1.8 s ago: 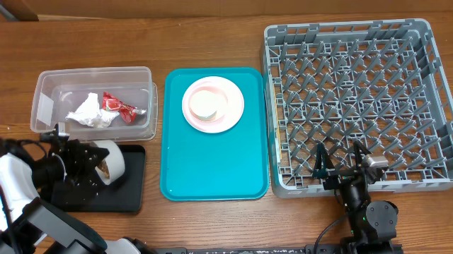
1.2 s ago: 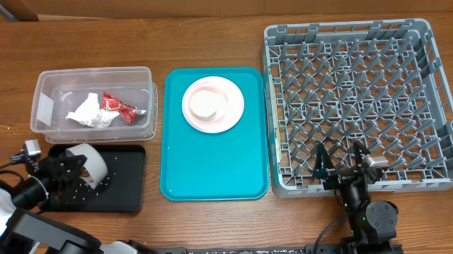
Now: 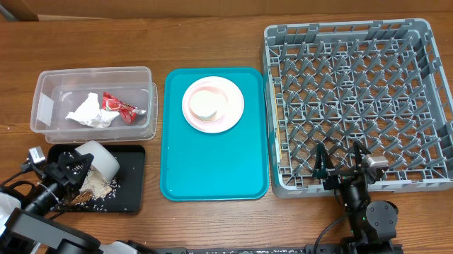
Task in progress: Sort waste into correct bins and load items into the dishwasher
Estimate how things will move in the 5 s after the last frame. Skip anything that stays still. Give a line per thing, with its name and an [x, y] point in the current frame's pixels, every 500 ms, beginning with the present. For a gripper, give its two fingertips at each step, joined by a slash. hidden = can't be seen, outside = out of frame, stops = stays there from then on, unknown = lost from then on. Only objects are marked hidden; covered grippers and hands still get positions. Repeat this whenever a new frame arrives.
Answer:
white bowl: [98, 160] [98, 155] [99, 150] [99, 149] [112, 143] [135, 133] [159, 124] [182, 136] [194, 143] [195, 152] [202, 158]
rice and food scraps: [92, 186] [98, 186] [100, 183] stops
robot's left gripper: [93, 156]/[93, 155] [91, 151]/[91, 151] [89, 148]/[89, 148] [87, 145]/[87, 145] [95, 145]/[95, 145] [130, 123]/[130, 123] [161, 115]/[161, 114] [201, 130]/[201, 130] [213, 139]/[213, 139] [215, 149]/[216, 149] [210, 142]/[225, 140]

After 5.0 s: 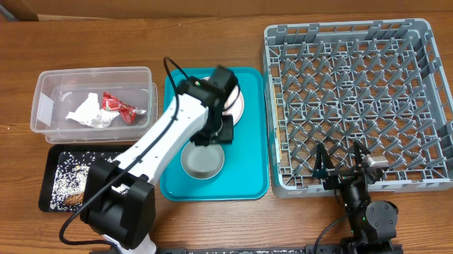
white cup: hidden [205, 104] [205, 104] [205, 104] [205, 104] [205, 104] [206, 96] [208, 76] [202, 54] [189, 31] [178, 12]
robot's left gripper: [210, 142]/[225, 140] [171, 98]/[184, 92] [181, 106]/[192, 102] [188, 106]/[198, 102] [189, 107]/[201, 105] [190, 113]/[199, 111] [194, 111]/[194, 111] [193, 92]/[193, 92] [181, 42]/[181, 42] [166, 21]/[166, 21] [165, 14]/[165, 14]

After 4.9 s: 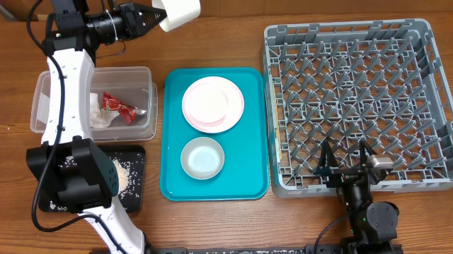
white cup: [178, 12] [178, 11] [178, 11] [179, 8] [181, 10] [212, 14] [225, 18] [238, 22] [245, 26] stops
robot's left gripper: [165, 14]/[165, 14] [165, 13]/[165, 13] [165, 13]/[165, 13] [167, 6]/[167, 6] [172, 12]/[172, 12] [205, 17]/[205, 17] [228, 24]/[228, 24] [230, 25]/[230, 25] [236, 27]/[236, 27] [236, 27]/[236, 27] [224, 20]/[224, 20]
robot's right gripper: [325, 143]/[361, 142] [336, 137]/[374, 134] [364, 90]/[413, 92] outside [266, 26]/[290, 8] [259, 41]/[273, 21] [257, 43]/[264, 17] [249, 47]/[253, 18] [244, 44]/[250, 16] [245, 38]/[250, 20] [244, 38]/[249, 21]

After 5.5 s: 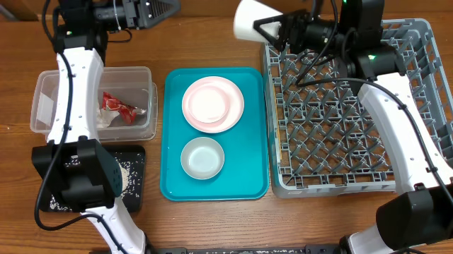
white cup: [258, 21] [289, 49] [307, 70] [299, 79] [294, 88] [293, 90] [292, 90] [288, 97] stops
robot's left gripper: [179, 6]/[179, 5] [176, 3]/[176, 2] outside [173, 7]/[174, 5] stops
robot's right gripper: [259, 28]/[272, 23] [298, 51]/[319, 55] [303, 76]/[325, 80] [295, 79]/[316, 83] [289, 90]/[311, 92] [288, 91]/[309, 93] [288, 91]/[309, 93] [286, 91]/[311, 93] [295, 84]/[320, 84] [294, 74]/[294, 74] [291, 92]/[291, 92]

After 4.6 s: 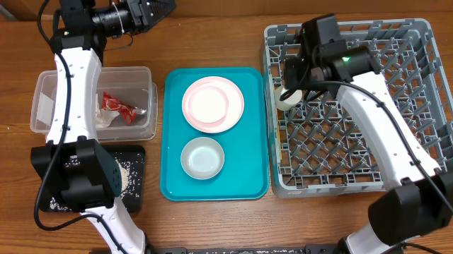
white bowl: [202, 158] [202, 158] [202, 158] [202, 158] [202, 158] [202, 158] [202, 158] [202, 158] [202, 158] [202, 158] [221, 157]
robot's left gripper: [172, 8]/[175, 4] [172, 9]/[175, 5] [173, 10]/[175, 7] [173, 12]/[175, 8] [172, 13]/[174, 9] [162, 39]/[167, 33] [142, 38]/[150, 32] [112, 20]/[122, 13] [104, 23]/[113, 15] [108, 21]/[116, 14] [110, 21]/[118, 14]
robot's right gripper: [293, 81]/[293, 81] [290, 93]/[291, 93] [290, 91]/[291, 91] [287, 83]/[291, 83] [283, 60]/[294, 59] [254, 78]/[270, 74] [227, 108]/[240, 99] [214, 141]/[226, 132] [210, 162]/[218, 157] [210, 161]/[217, 155] [224, 157]/[233, 150]

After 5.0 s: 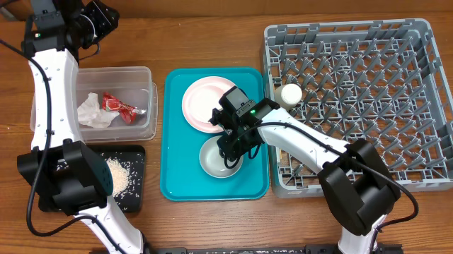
white bowl: [221, 157] [232, 149] [232, 149] [232, 149] [232, 149] [232, 149] [232, 149] [232, 149] [233, 147] hidden [309, 17]
robot's left gripper: [110, 21]/[118, 14] [110, 22]/[118, 14] [110, 22]/[118, 14] [110, 21]/[118, 13] [109, 21]/[118, 13] [103, 22]/[112, 14] [99, 24]/[108, 15] [100, 25]/[109, 16] [99, 25]/[109, 16] [99, 26]/[110, 15] [111, 33]/[122, 22]
robot's right gripper: [224, 157]/[233, 150] [229, 144]/[243, 134] [214, 160]/[228, 151] [214, 171]/[226, 160] [216, 166]/[226, 158] [211, 173]/[220, 163] [217, 167]/[224, 159] [221, 169]/[228, 162] [225, 163]/[225, 162] [216, 115]/[216, 115] [295, 18]/[295, 18]

